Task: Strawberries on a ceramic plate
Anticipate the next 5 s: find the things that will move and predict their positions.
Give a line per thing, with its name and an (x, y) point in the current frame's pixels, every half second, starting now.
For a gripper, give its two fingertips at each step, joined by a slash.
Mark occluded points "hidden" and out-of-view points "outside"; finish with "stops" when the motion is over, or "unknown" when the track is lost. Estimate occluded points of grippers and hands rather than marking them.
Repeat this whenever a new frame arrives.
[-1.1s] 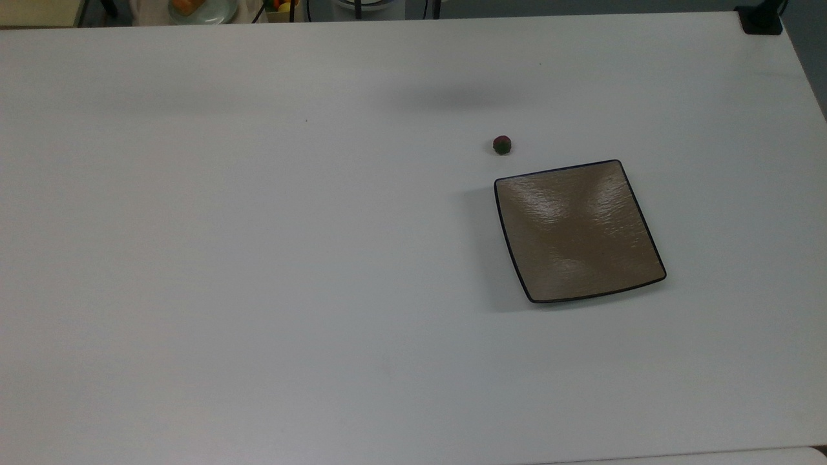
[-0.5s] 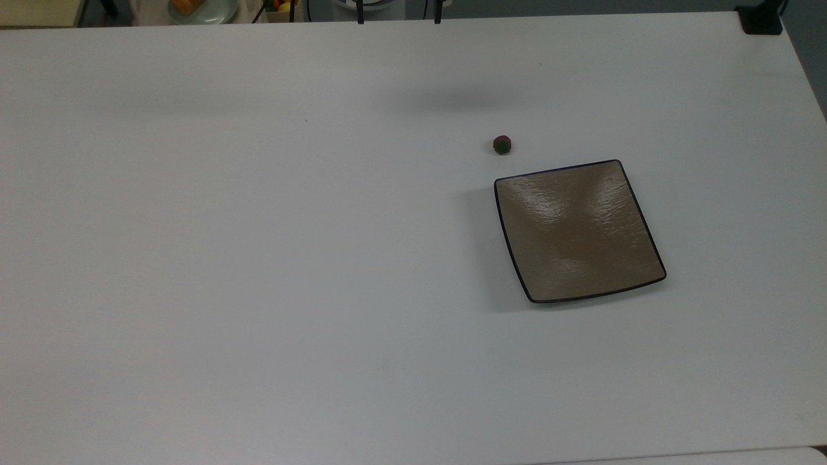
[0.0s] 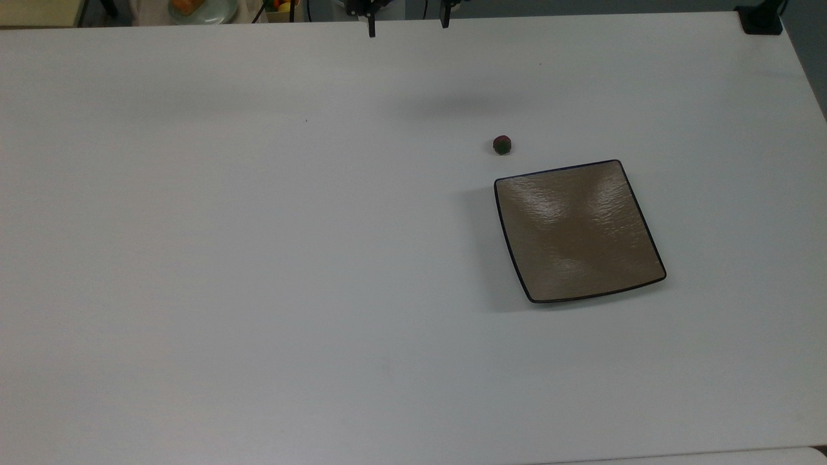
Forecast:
small red and green strawberry: (503, 145) (503, 145) (503, 145) (503, 145) (503, 145) (503, 145) (503, 145) (503, 145) (500, 140) (498, 127) (501, 127)
gripper: (373, 30)/(439, 22) (389, 54)/(442, 25) (410, 67)/(455, 36) (436, 94)/(476, 62) (467, 129)/(505, 99) (483, 150)/(520, 122) (486, 154)/(517, 128) (489, 153)/(509, 136) (491, 151)/(502, 142) (482, 129)/(496, 119) (485, 123)/(502, 114)

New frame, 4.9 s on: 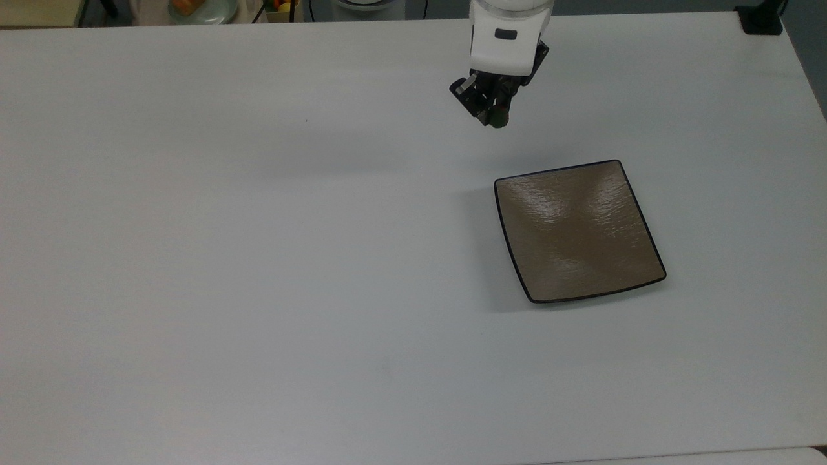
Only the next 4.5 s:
small red and green strawberry: (499, 116) (509, 154) (542, 204) (557, 227) (567, 242) stops
gripper: (484, 118)/(500, 108) (495, 152)/(513, 145) (530, 202)/(549, 197) (549, 231)/(567, 227) (555, 237)/(575, 233) (544, 231)/(604, 219) (517, 156)/(584, 145) (407, 25)/(479, 26) outside outside

